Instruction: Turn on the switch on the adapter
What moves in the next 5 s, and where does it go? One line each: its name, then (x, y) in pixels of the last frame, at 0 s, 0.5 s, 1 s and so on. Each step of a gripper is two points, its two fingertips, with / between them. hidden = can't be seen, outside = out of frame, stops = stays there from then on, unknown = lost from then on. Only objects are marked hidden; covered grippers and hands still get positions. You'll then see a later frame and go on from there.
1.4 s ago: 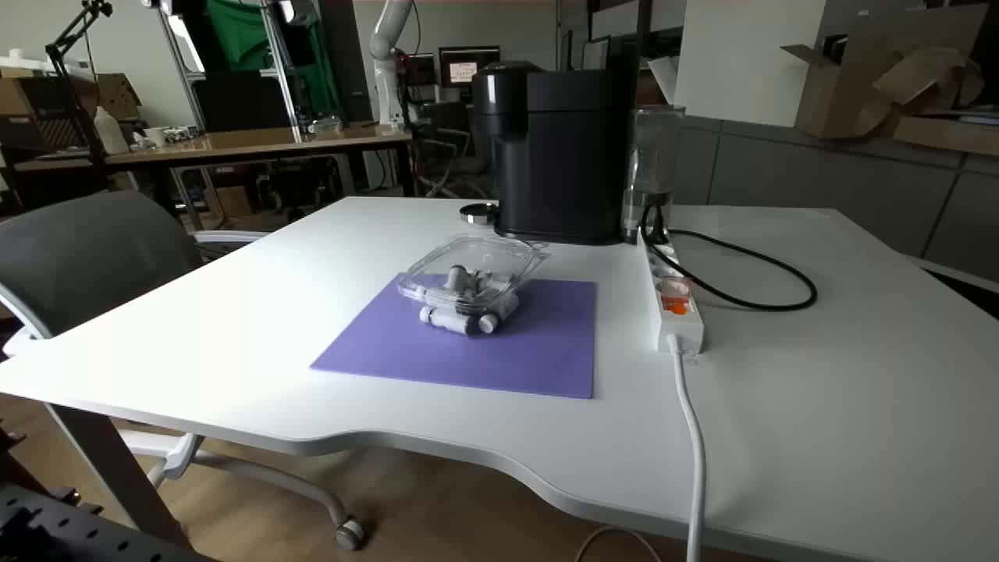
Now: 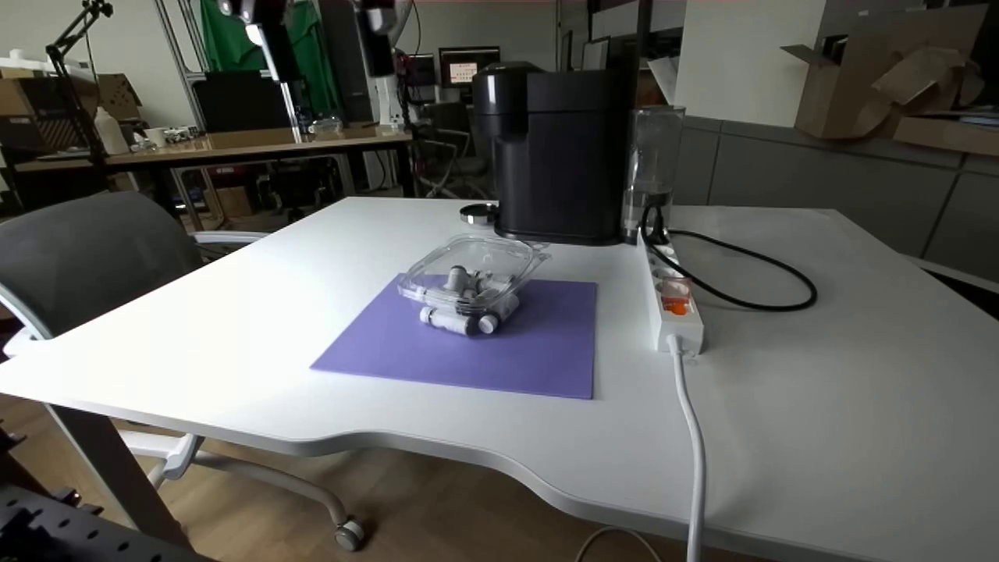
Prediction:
black two-finger robot gripper: (290, 81)/(378, 76) (390, 107)/(483, 103) (490, 132)/(589, 129) (549, 161)/(664, 160) (603, 185)/(697, 183) (673, 203)/(720, 203) (710, 215)/(718, 215) (694, 234)/(700, 234) (685, 266)/(691, 266) (683, 286)/(690, 286) (690, 295)/(696, 295)

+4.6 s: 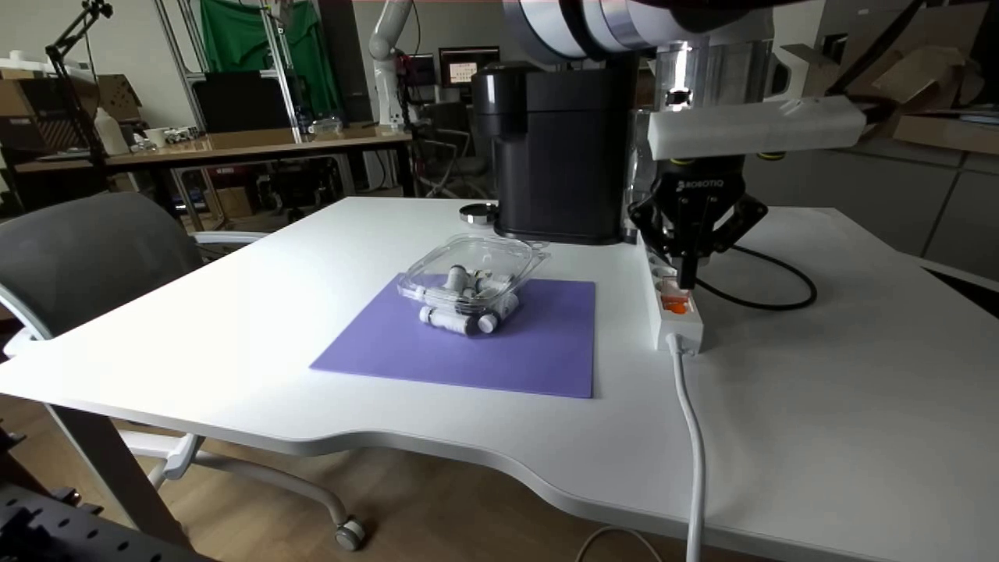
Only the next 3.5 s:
black two-finger robot gripper: (684, 289)/(690, 289) (691, 296)/(697, 296) (679, 295)/(685, 295) (676, 300)/(682, 300) (677, 309)/(684, 309) stops

